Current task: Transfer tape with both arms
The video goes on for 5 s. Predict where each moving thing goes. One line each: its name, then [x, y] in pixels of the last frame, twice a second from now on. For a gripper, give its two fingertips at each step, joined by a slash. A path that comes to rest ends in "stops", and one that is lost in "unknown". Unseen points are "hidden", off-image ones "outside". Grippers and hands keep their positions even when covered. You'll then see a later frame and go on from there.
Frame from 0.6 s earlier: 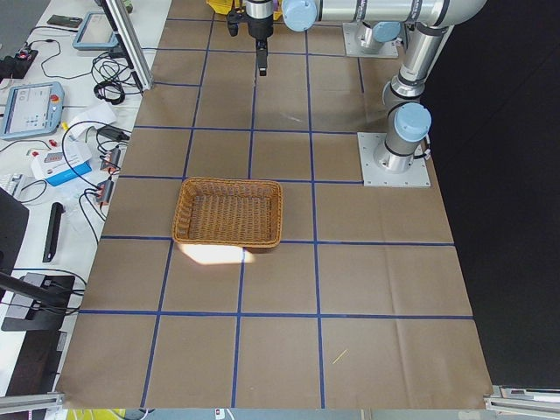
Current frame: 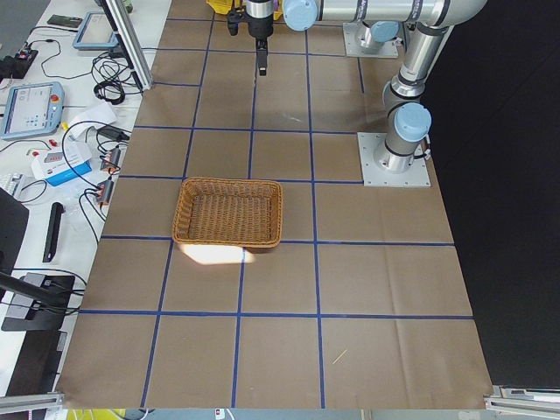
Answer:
yellow tape roll: hidden hidden hidden hidden hidden hidden hidden hidden [266, 57] [275, 78] [281, 94]
black robot gripper: [263, 75]/[263, 67] [262, 75]/[262, 67] [262, 75]/[262, 67] [262, 75]/[262, 67] [262, 75]/[262, 67] [262, 75]/[262, 67] [262, 75]/[262, 67] [262, 75]/[262, 67] [262, 77]/[262, 69] [265, 82]/[264, 74] [270, 90]/[269, 82]

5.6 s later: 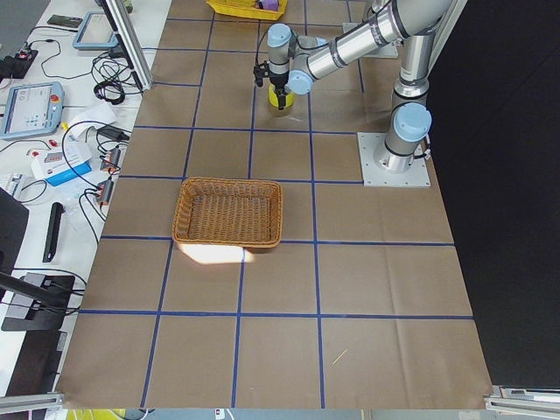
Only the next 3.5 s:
yellow tape roll: [281, 94] [275, 95] [268, 96] [257, 112] [237, 159] [223, 198] [222, 213] [222, 216]
black robot gripper: [282, 109]/[281, 101] [276, 109]/[275, 101] [270, 109]/[270, 102] [256, 125]/[257, 119] [227, 173]/[231, 167] [208, 205]/[213, 199] [211, 196]/[217, 189] [241, 121]/[242, 113]

